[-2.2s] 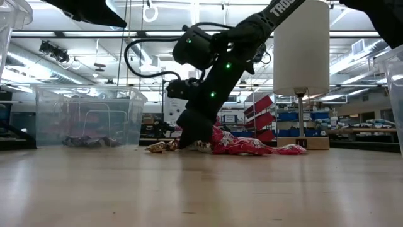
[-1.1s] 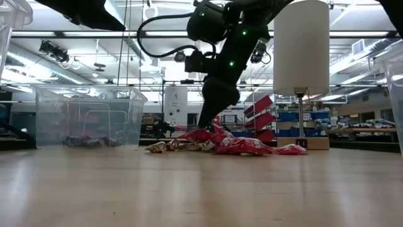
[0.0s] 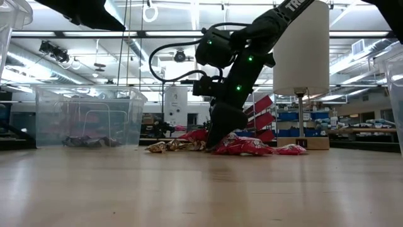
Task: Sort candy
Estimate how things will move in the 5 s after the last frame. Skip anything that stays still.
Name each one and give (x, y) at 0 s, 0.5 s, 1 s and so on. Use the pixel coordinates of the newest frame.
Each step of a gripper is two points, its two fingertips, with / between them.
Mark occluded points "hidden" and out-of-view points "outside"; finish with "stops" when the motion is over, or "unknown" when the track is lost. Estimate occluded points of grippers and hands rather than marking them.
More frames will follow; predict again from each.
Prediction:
gold-wrapped candy: (208, 148) (208, 148) (208, 148) (207, 147) (211, 81) (274, 39) (363, 17) hidden hidden hidden hidden
robot's right gripper: (208, 147)/(208, 142) (206, 145)/(206, 141) (203, 154)/(204, 150) (202, 149)/(202, 149) (204, 84)/(204, 84) (254, 31)/(254, 32) (378, 16)/(377, 17) outside outside outside outside

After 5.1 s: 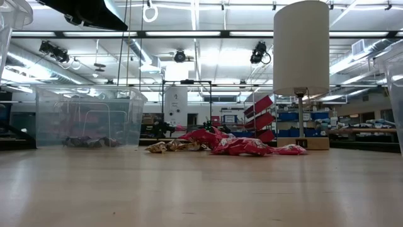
robot's left gripper: (124, 28)/(127, 28) (124, 28)/(127, 28) (124, 28)/(127, 28) (124, 28)/(127, 28) (124, 28)/(126, 28) (120, 26)/(123, 27) (117, 28)/(120, 30) (115, 34)/(118, 35) stops
robot's right gripper: outside outside outside outside outside (162, 34)/(163, 34) (150, 86)/(152, 86) (147, 110)/(152, 109) (160, 127)/(165, 125) (156, 134)/(163, 132) (157, 137)/(165, 135)

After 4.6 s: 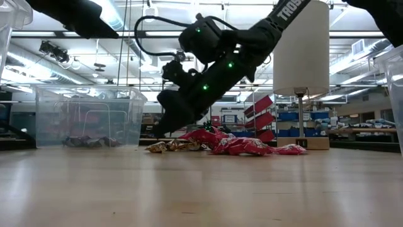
gold-wrapped candy: (156, 148) (156, 148) (156, 148) (156, 148) (156, 148) (156, 148) (156, 148) (154, 148) (149, 148) (153, 144) (181, 121)
robot's right gripper: (156, 134)/(163, 132) (158, 137)/(165, 135) (158, 135)/(165, 133) (156, 132)/(163, 130) (158, 137)/(166, 134) (159, 139)/(167, 138) (158, 138)/(167, 137) (154, 153)/(163, 151) (155, 153)/(161, 150) (156, 152)/(156, 152) (182, 126)/(182, 126)

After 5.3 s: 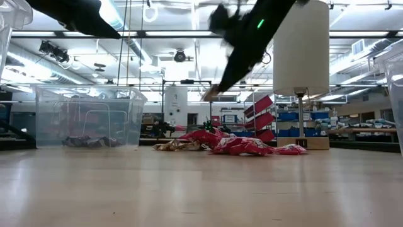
gold-wrapped candy: (210, 93) (329, 49) hidden hidden hidden hidden hidden hidden hidden hidden hidden
robot's left gripper: (117, 36)/(120, 36) (117, 35)/(120, 36) (118, 35)/(120, 35) (118, 35)/(120, 35) (118, 35)/(120, 35) (118, 35)/(120, 35) (118, 35)/(120, 35) (117, 19)/(119, 20) (117, 11)/(119, 11) stops
robot's right gripper: (222, 91)/(222, 91) (346, 40)/(346, 40) outside outside outside (301, 21)/(301, 23) (193, 31)/(193, 32) (164, 69)/(167, 69) (161, 104)/(166, 103) (165, 125)/(172, 125) (168, 146)/(175, 144)

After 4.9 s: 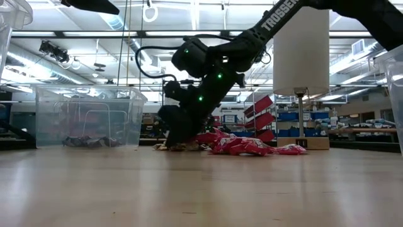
gold-wrapped candy: (174, 146) (173, 146) (172, 146) (171, 134) (180, 97) (196, 67) hidden hidden hidden hidden hidden
robot's right gripper: (167, 146)/(174, 144) (169, 146)/(174, 144) (170, 144)/(171, 144) (168, 131)/(168, 131) (174, 98)/(174, 98) (210, 38)/(210, 38) (250, 12)/(250, 12) outside outside outside outside

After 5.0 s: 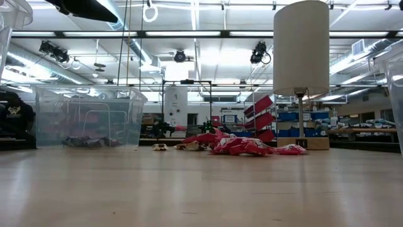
robot's right gripper: outside outside outside outside outside outside outside outside outside (197, 4)/(197, 4) (178, 65)/(178, 65)

